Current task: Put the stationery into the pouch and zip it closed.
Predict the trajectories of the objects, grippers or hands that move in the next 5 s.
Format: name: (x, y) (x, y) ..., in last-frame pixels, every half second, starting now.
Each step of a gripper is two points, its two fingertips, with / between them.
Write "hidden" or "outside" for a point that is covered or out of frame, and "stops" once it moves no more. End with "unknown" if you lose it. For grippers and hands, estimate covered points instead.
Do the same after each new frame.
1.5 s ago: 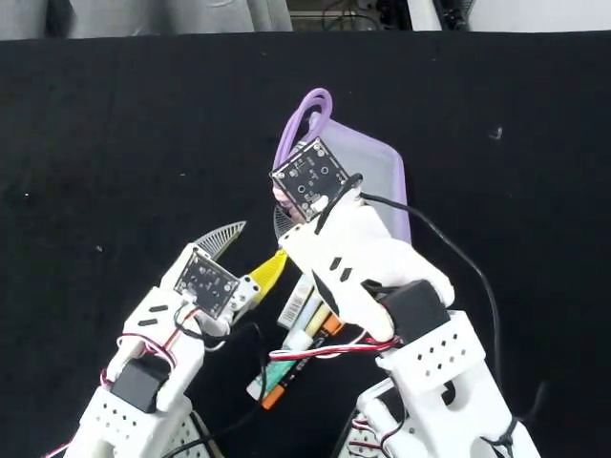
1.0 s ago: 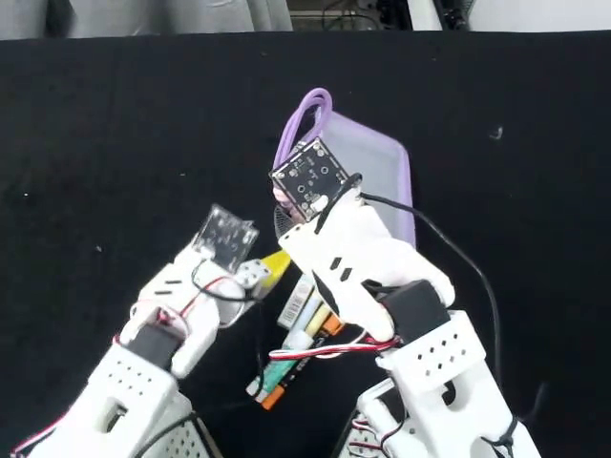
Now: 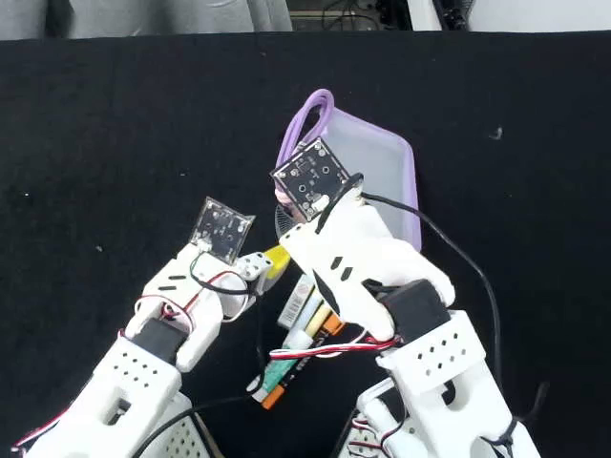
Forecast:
purple mesh zipper pouch: (355, 179) (357, 177) (358, 175) (352, 170) (342, 172) (336, 169) (336, 171) (340, 175) (345, 179) (352, 173) (360, 175)
left gripper: (241, 221)/(290, 246) (255, 214)/(296, 244) (270, 207)/(302, 242) (269, 203)/(280, 210) (263, 198)/(269, 201) (255, 195)/(260, 197) (256, 196)/(266, 201) (257, 198)/(278, 210) (258, 201)/(290, 220) (265, 174)/(297, 195) (277, 159)/(310, 171)
right gripper: (284, 177)/(294, 173) (285, 177)/(295, 173) (285, 177)/(295, 173) (286, 178)/(296, 174) (327, 181)/(336, 177) (373, 187)/(383, 183) (420, 189)/(430, 186) (414, 192)/(423, 189) (407, 195)/(417, 191) (406, 196)/(415, 192) (405, 207)/(418, 201)

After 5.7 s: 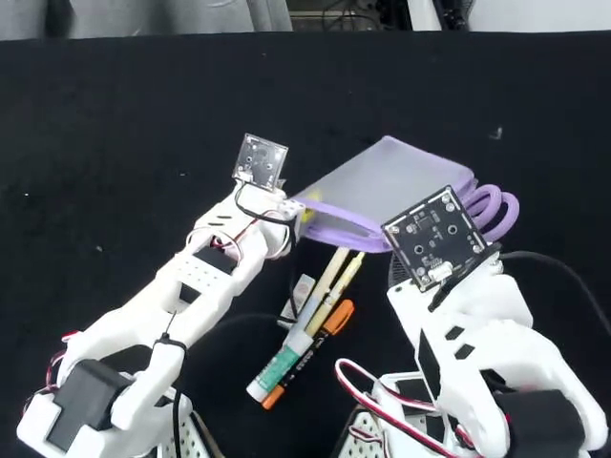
purple mesh zipper pouch: (386, 198) (385, 194) (360, 181) (312, 170) (255, 139) (225, 125) (207, 119) stops
green and white glue stick: (280, 365) (280, 365) (280, 365) (280, 365) (280, 365) (280, 365) (280, 365) (280, 365) (280, 365) (278, 366) (295, 381)
orange and black marker: (308, 354) (308, 354) (308, 354) (308, 354) (308, 354) (308, 354) (308, 354) (308, 354) (308, 354) (308, 354) (327, 363)
left gripper: (307, 187)/(320, 194) (319, 192)/(327, 197) (291, 180)/(298, 184) (253, 162)/(258, 167) (202, 133)/(207, 137) (176, 120)/(181, 124) (164, 112)/(169, 115) stops
right gripper: (401, 229)/(453, 198) (402, 231)/(456, 199) (400, 226)/(455, 191) (401, 226)/(470, 187) (400, 230)/(471, 191) (396, 222)/(458, 191) (386, 216)/(435, 199) (348, 232)/(385, 224) (333, 249)/(365, 245) (330, 256)/(350, 256) (324, 251)/(339, 252)

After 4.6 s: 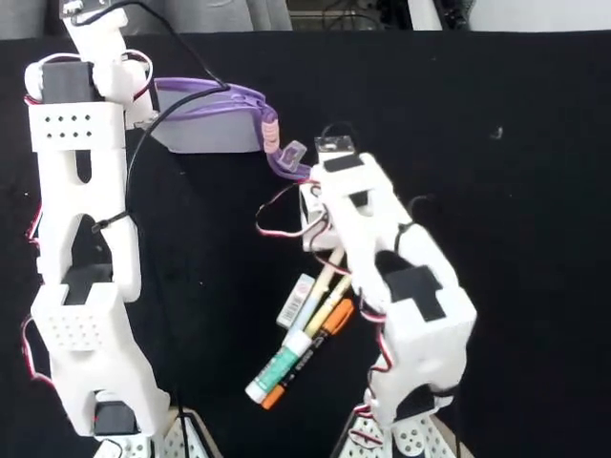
purple mesh zipper pouch: (207, 117) (207, 115) (234, 113) (262, 110) (264, 120) (266, 131) (268, 141) stops
cream and blue pen: (316, 293) (327, 302) (341, 233) (355, 163) (340, 142) (324, 121) (308, 100) (326, 111) (339, 92) (323, 71) (303, 81)
green and white glue stick: (278, 366) (300, 385) (298, 382) stops
orange and black marker: (308, 354) (332, 365) stops
left gripper: (163, 111)/(168, 114) (163, 109)/(168, 113) (192, 111)/(197, 115) (221, 114)/(226, 117) (224, 122)/(228, 126) (226, 131)/(231, 135) (228, 139)/(233, 143) stops
right gripper: (330, 256)/(347, 258) (323, 250)/(337, 251) (341, 183)/(360, 183) (360, 115)/(383, 114) (342, 95)/(368, 93) (324, 74)/(352, 71) (306, 53)/(337, 50) (329, 75)/(361, 71) (346, 61)/(380, 58) (338, 40)/(372, 40) (312, 49)/(341, 48)

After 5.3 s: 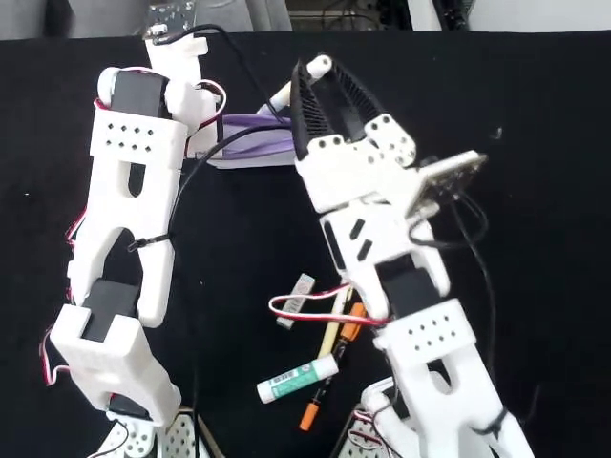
cream and blue pen: (293, 90) (302, 109) (271, 141) hidden hidden hidden hidden hidden hidden hidden hidden
left gripper: (223, 138)/(228, 142) (223, 138)/(228, 142) (223, 138)/(228, 142) (221, 138)/(226, 141) (218, 137)/(223, 140) (215, 135)/(220, 139) (215, 135)/(220, 139) (210, 133)/(215, 136) stops
right gripper: (300, 61)/(327, 56) (311, 82)/(337, 74) (277, 127)/(298, 116) (296, 153)/(330, 136) (328, 173)/(380, 152) (360, 193)/(430, 167) (351, 234)/(400, 215) (344, 268)/(381, 254) (338, 278)/(370, 270) (337, 277)/(360, 275) (335, 273)/(350, 274)

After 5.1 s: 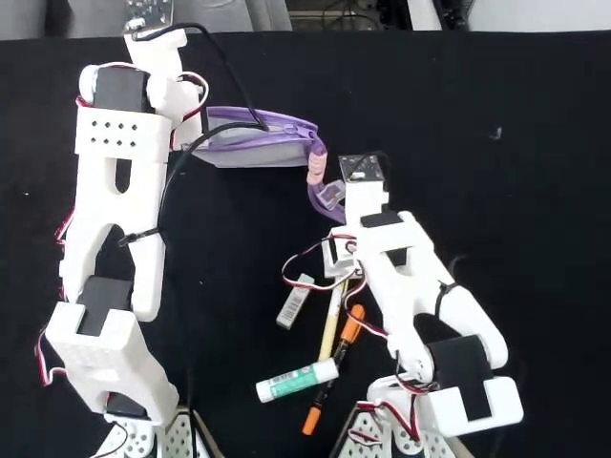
yellow pen: (334, 307) (345, 269) (359, 189) (347, 137) (322, 118) (297, 139) (287, 150) (301, 115) (282, 83) (272, 115) (265, 125)
green and white glue stick: (297, 381) (292, 369) stops
left gripper: (210, 133)/(215, 136) (218, 135)/(222, 139) (222, 137)/(227, 141) (220, 137)/(225, 141) stops
right gripper: (335, 273)/(347, 274) (352, 224)/(365, 225) (371, 139)/(393, 139) (364, 98)/(391, 93) (342, 92)/(370, 84) (309, 117)/(337, 109) (284, 129)/(308, 118) (295, 92)/(320, 79) (287, 54)/(318, 43) (272, 92)/(296, 81) (268, 105)/(324, 79)

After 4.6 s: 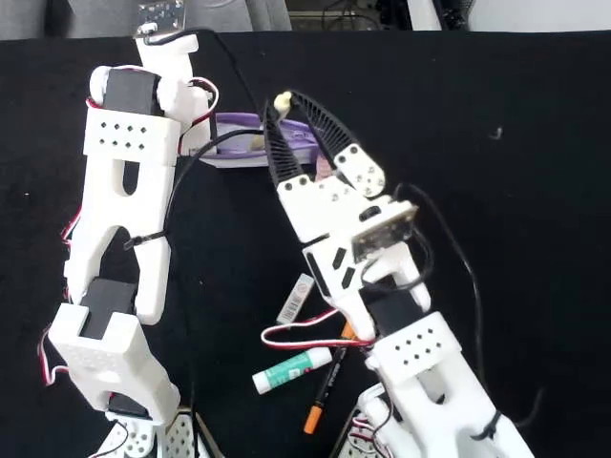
purple mesh zipper pouch: (264, 140) (262, 140) (259, 140) (256, 140) (248, 138) (243, 136) (242, 134) (238, 132) (231, 129) stops
orange and black marker: (334, 368) (334, 368) (334, 368) (334, 368) (334, 368) (334, 368) (334, 368) (334, 367) (334, 366) (332, 373) (331, 381)
left gripper: (217, 136)/(221, 140) (215, 136)/(220, 139) (212, 135)/(216, 139) (208, 134)/(212, 138) (199, 131)/(204, 135) (194, 128)/(199, 131) (192, 125)/(197, 129) (187, 122)/(192, 126) (178, 117)/(183, 121) stops
right gripper: (268, 102)/(290, 91) (268, 106)/(332, 76) (289, 96)/(362, 66) (314, 83)/(389, 58) (338, 110)/(415, 90) (337, 194)/(401, 175) (336, 270)/(382, 255) (338, 303)/(375, 293) (333, 308)/(367, 300) (334, 309)/(357, 305) (341, 292)/(353, 291)

